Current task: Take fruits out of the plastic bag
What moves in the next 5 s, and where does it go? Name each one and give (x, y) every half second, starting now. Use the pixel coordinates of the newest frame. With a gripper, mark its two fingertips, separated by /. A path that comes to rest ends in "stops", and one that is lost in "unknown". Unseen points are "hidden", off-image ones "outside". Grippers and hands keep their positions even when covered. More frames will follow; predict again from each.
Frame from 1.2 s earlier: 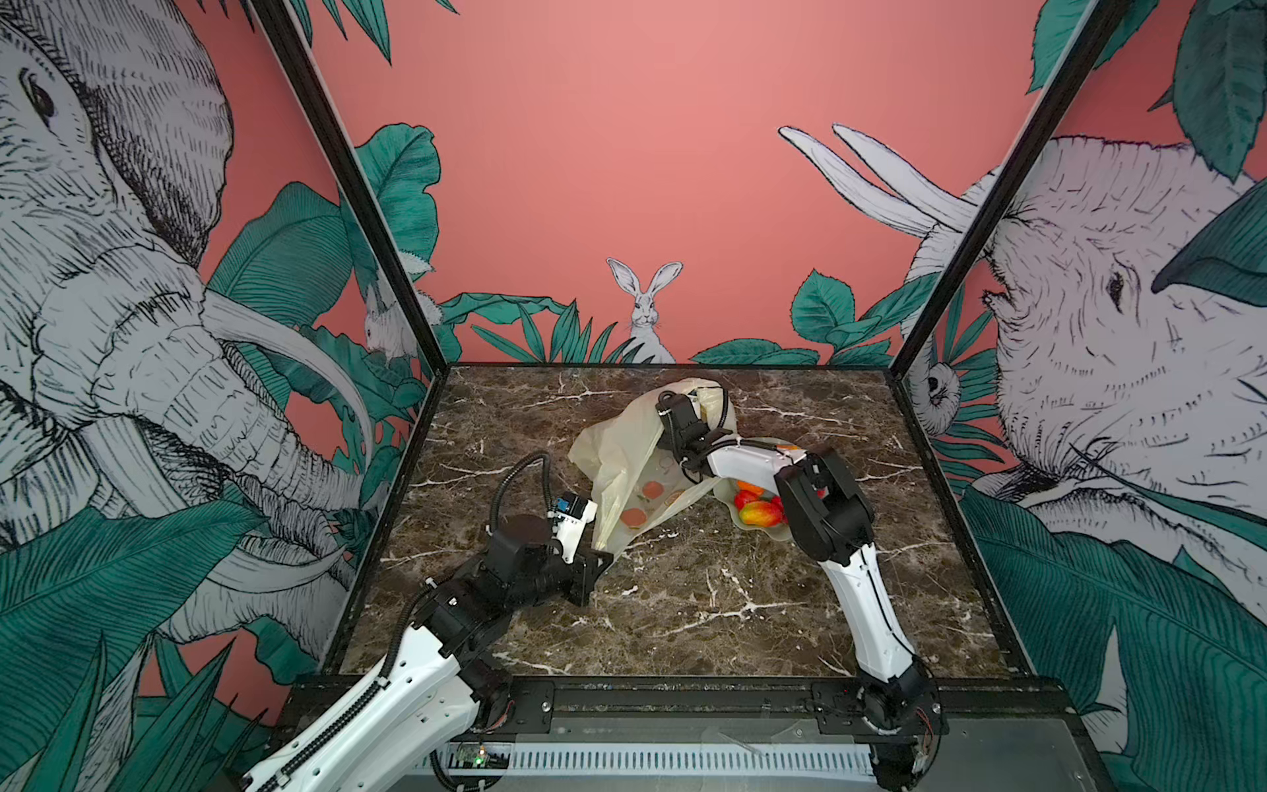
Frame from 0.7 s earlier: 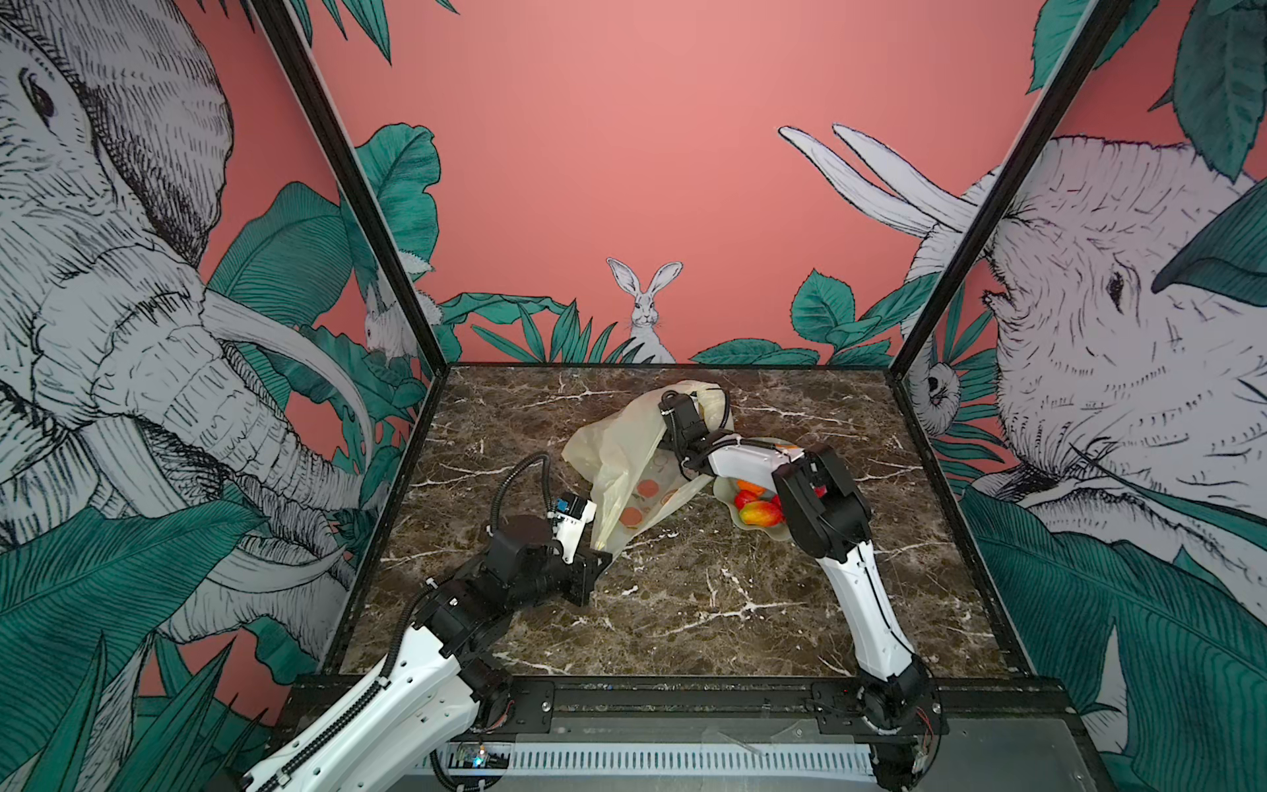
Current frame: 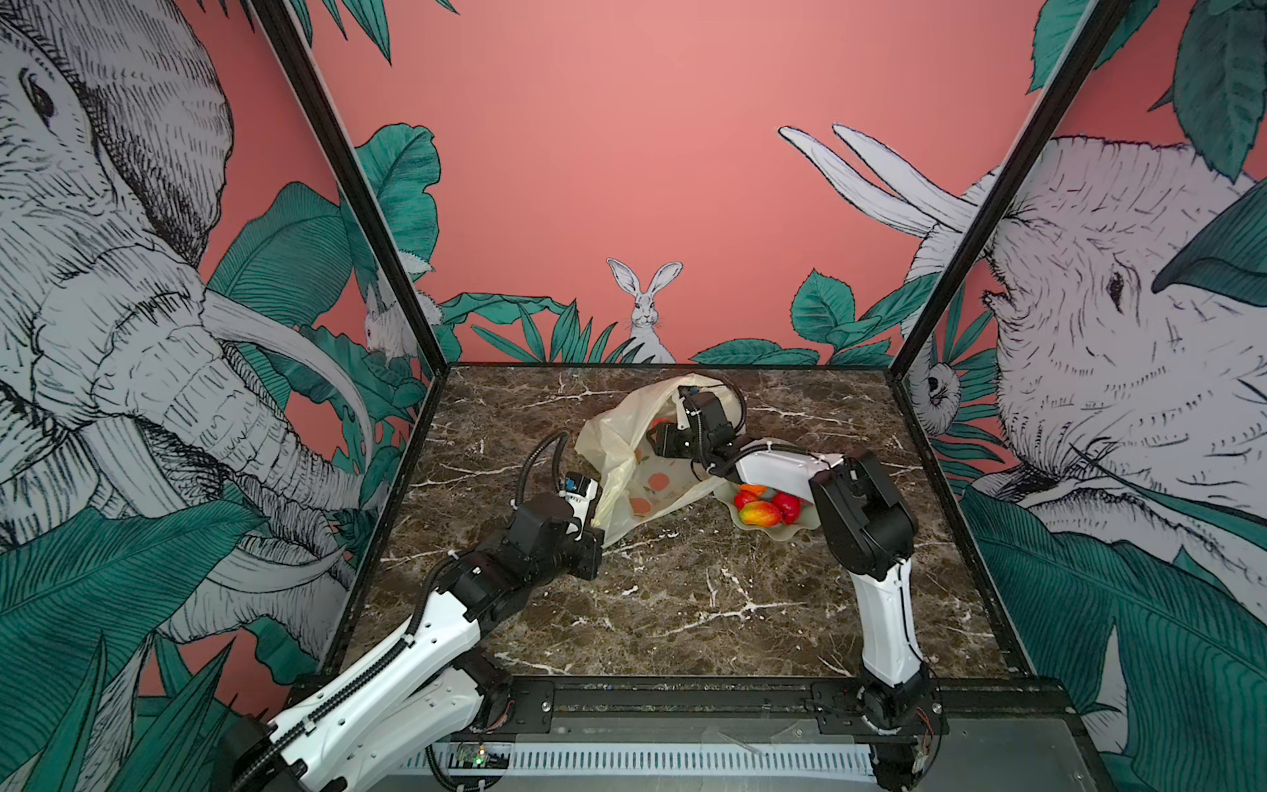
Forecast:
translucent plastic bag: (649, 453) (653, 430) (660, 434) (645, 442) (626, 445) (610, 444) (615, 440) stops
pinkish red apple: (655, 438) (622, 447) (620, 451) (631, 437) (653, 406) (705, 410) (765, 457) (773, 485) stops
left gripper: (590, 535)/(600, 539) (587, 498)/(597, 502) (586, 485)/(596, 489) (571, 475)/(581, 479) (546, 459)/(556, 463) (531, 451)/(541, 455) (542, 464)/(553, 468) (547, 468)/(560, 472) (543, 469)/(563, 470) (538, 468)/(563, 463) (510, 464)/(536, 460)
right gripper: (651, 449)/(651, 430) (612, 461)/(630, 441) (607, 463)/(629, 445) (617, 450)/(640, 432) (639, 422)/(663, 404) (689, 426)/(713, 408) (753, 467)/(770, 450) (763, 494)/(771, 474) (753, 500)/(758, 476) (762, 485)/(766, 461) (815, 478)/(821, 456)

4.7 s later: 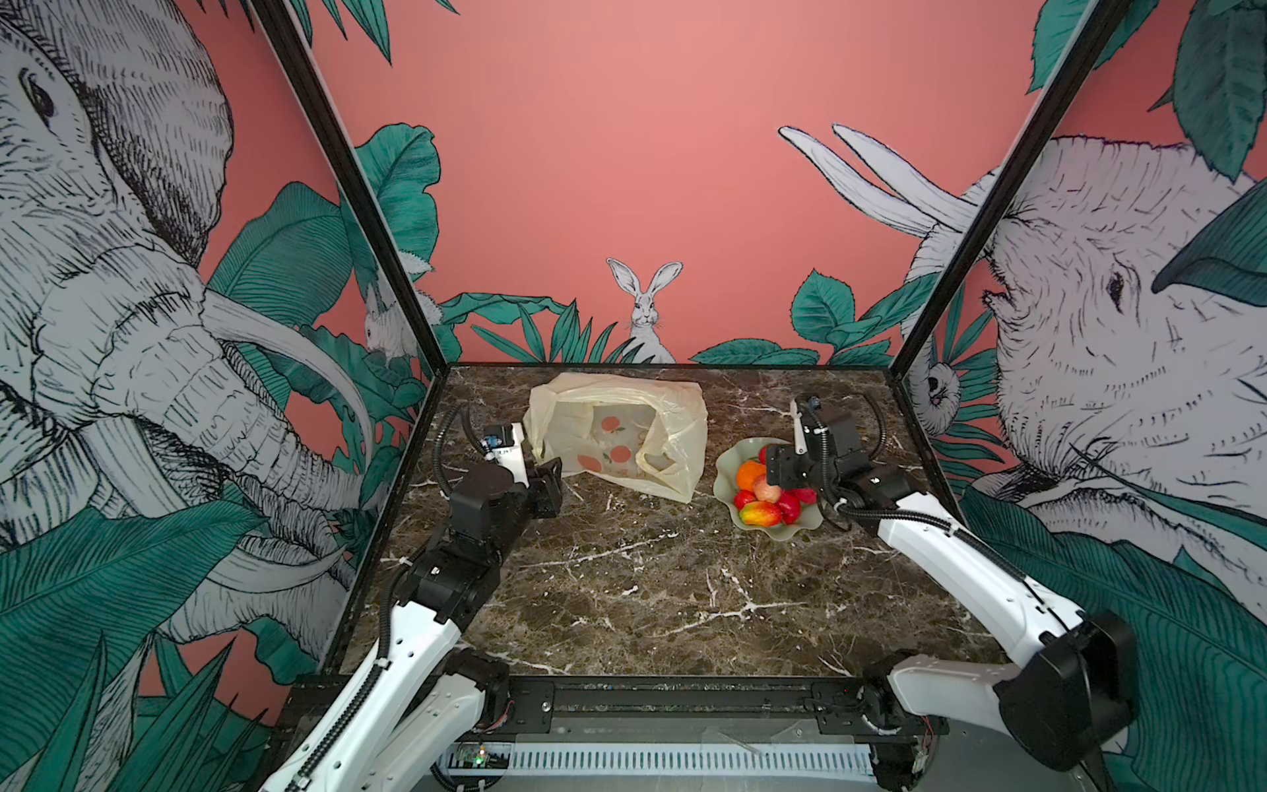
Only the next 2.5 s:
round crimson fruit: (808, 487) (808, 487) (808, 487) (813, 484) (820, 441) (820, 410)
left gripper: (535, 469)/(560, 461) (493, 460)/(520, 458) (471, 473)/(500, 473) (491, 479)/(519, 479) (519, 481)/(546, 481) (519, 481)/(546, 481)
right gripper: (768, 475)/(772, 451) (847, 480)/(854, 459) (856, 493)/(872, 480) (822, 512)/(838, 496) (827, 499)/(841, 483) (827, 501)/(841, 485)

